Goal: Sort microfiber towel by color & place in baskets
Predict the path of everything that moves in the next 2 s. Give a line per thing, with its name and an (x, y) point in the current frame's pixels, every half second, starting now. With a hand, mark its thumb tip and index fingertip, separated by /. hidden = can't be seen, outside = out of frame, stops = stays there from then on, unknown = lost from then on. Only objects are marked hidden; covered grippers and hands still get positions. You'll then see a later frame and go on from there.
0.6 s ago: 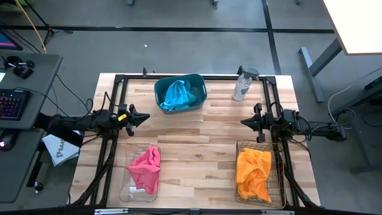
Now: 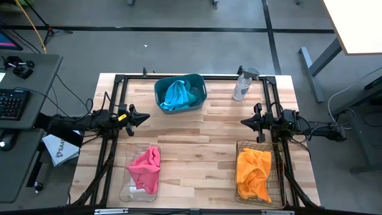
human hand: outside outside (0, 174)/(2, 162) (0, 158)/(2, 145) (0, 145)/(2, 130)

